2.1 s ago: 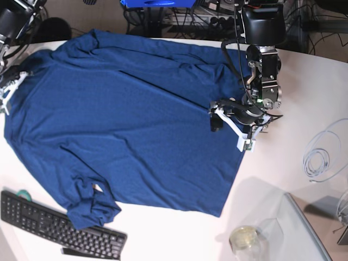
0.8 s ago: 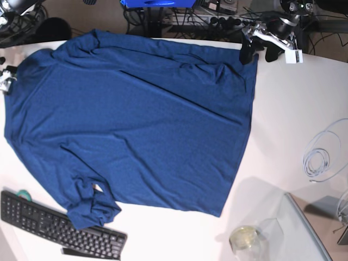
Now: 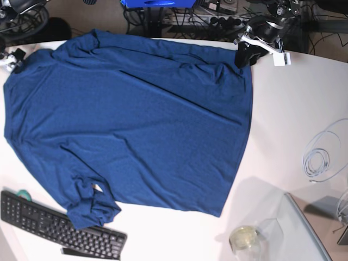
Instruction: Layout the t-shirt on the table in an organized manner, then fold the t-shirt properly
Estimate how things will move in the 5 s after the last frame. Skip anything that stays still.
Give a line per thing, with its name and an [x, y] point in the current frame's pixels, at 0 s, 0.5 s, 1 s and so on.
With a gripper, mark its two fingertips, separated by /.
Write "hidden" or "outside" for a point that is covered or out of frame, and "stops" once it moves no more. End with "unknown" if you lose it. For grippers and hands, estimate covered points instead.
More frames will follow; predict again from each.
blue t-shirt: [129, 121] [129, 121] [129, 121] [129, 121] [129, 121] [129, 121] [129, 121] [129, 121] [129, 124] [129, 133] [129, 137]
robot's left gripper: [246, 63]/[238, 65] [242, 63]/[241, 63] [242, 63]/[241, 63] [242, 63]/[241, 63] [242, 62]/[241, 62] [243, 63]/[242, 63] [243, 62]/[242, 63] [243, 61]/[242, 61] [248, 66]/[247, 66] [245, 94]/[244, 94] [241, 99]/[240, 100]
robot's right gripper: [14, 73]/outside [23, 67]/[9, 56] [36, 65]/[19, 55] [42, 71]/[26, 60] [41, 63]/[29, 50] [43, 65]/[32, 52] [54, 68]/[43, 57] [49, 57]/[49, 57] [40, 75]/[40, 74] [50, 97]/[50, 96] [55, 97]/[54, 95]

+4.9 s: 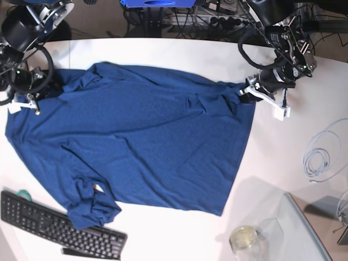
robot's left gripper: [243, 100]/[242, 100] [242, 99]/[242, 100] [241, 99]/[241, 99] [242, 99]/[241, 99] [242, 100]/[242, 100] [255, 94]/[254, 94] [256, 107]/[255, 107] [253, 117]/[253, 117] [250, 117]/[249, 117] [257, 126]/[242, 133] [276, 111]/[257, 117]
robot's right gripper: [56, 95]/[56, 95] [65, 88]/[55, 73] [96, 80]/[85, 67] [96, 80]/[95, 79] [99, 104]/[98, 102] [94, 99]/[93, 98] [93, 111]/[92, 110] [91, 117]/[91, 115] [89, 122]/[84, 108] [60, 114]/[55, 102] [32, 99]/[26, 90]

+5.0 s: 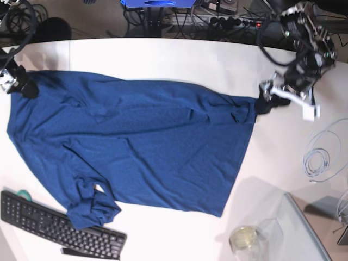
robot's left gripper: [276, 111]/[257, 117] [269, 88]/[251, 91] [243, 102]/[243, 102] [238, 107]/[238, 107] [237, 125]/[237, 125] [240, 140]/[240, 140] [248, 94]/[248, 94] [241, 102]/[241, 102] [246, 116]/[245, 116] [239, 145]/[239, 145] [276, 95]/[263, 100]
robot's right gripper: [32, 99]/[26, 90] [33, 84]/[18, 83] [33, 89]/[18, 87] [33, 90]/[18, 88] [33, 92]/[18, 90] [33, 92]/[18, 89] [36, 89]/[21, 87] [36, 90]/[21, 87] [35, 90]/[21, 87] [35, 90]/[20, 87] [21, 92]/[6, 84]

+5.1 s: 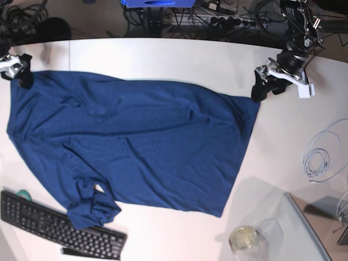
blue t-shirt: [129, 141] [129, 141] [132, 139] [133, 138] [134, 138] [136, 133] [138, 127] [140, 121] [140, 117] stops
robot's left gripper: [274, 94]/[256, 100] [253, 108]/[246, 112] [252, 105]/[251, 105] [252, 107]/[252, 108] [256, 111]/[256, 111] [266, 104]/[265, 104] [266, 88]/[266, 89] [268, 78]/[267, 78] [268, 75]/[267, 75] [267, 72]/[267, 72] [299, 65]/[284, 72]
robot's right gripper: [23, 90]/[9, 82] [9, 72]/outside [31, 74]/[22, 63] [33, 89]/[25, 77] [29, 82]/[29, 82] [15, 83]/[14, 83] [20, 70]/[20, 70] [20, 66]/[20, 66] [25, 60]/[25, 60] [27, 63]/[22, 57] [19, 68]/[10, 56]

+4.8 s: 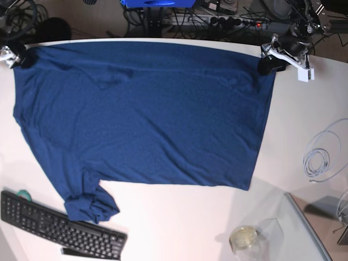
robot's left gripper: [274, 70]/[261, 73] [324, 70]/[309, 77] [301, 96]/[301, 96] [301, 95]/[301, 95] [299, 90]/[299, 90] stops
robot's right gripper: [27, 67]/[18, 56] outside [13, 145]/outside [31, 140]/[18, 134] [32, 140]/[31, 140] [39, 120]/[38, 120] [42, 131]/[23, 128] [67, 185]/[47, 181] [65, 167]/[45, 164] [54, 177]/[53, 177] [50, 191]/[49, 191]

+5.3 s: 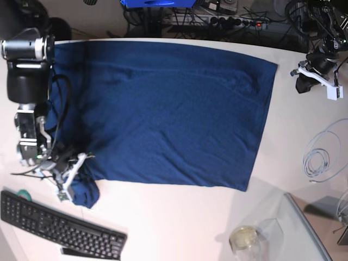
robot's left gripper: [299, 91]/[299, 91] [298, 91]/[298, 91] [298, 89]/[298, 89] [298, 87]/[298, 87] [298, 88]/[298, 88] [299, 86]/[298, 86] [298, 80]/[297, 80] stops
robot's right gripper: [76, 178]/[75, 178] [103, 146]/[93, 150] [88, 184]/[69, 185] [76, 179]/[75, 179] [82, 190]/[80, 190] [74, 179]/[62, 175] [73, 175]/[71, 174] [79, 188]/[79, 188] [121, 184]/[121, 184] [168, 172]/[167, 172] [160, 144]/[141, 155]

